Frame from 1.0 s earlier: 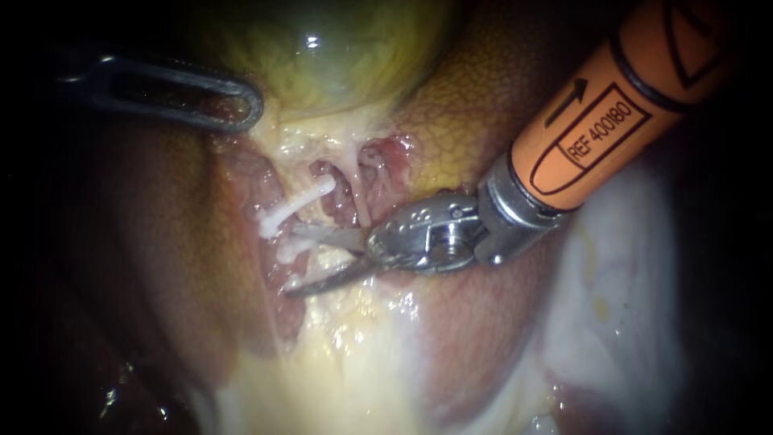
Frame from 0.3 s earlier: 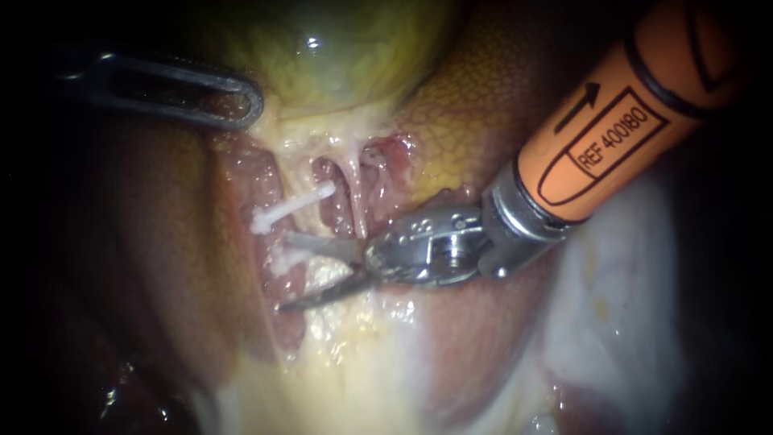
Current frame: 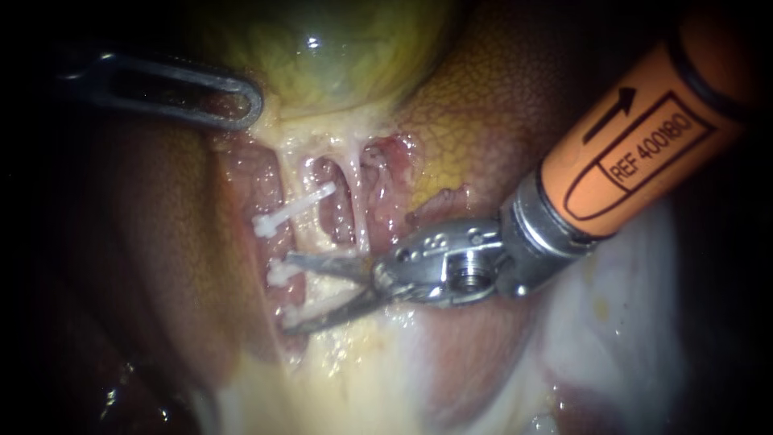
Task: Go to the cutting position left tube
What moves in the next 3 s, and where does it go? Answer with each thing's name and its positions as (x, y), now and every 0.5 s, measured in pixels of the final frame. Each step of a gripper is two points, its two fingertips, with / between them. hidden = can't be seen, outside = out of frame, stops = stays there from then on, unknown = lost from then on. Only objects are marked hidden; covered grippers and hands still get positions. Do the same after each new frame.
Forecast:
right gripper (scissors): (287, 257)/(281, 332) (318, 245)/(315, 321) (335, 231)/(337, 302) (337, 218)/(345, 281) (327, 220)/(324, 277) (285, 224)/(287, 280) (224, 224)/(250, 280)

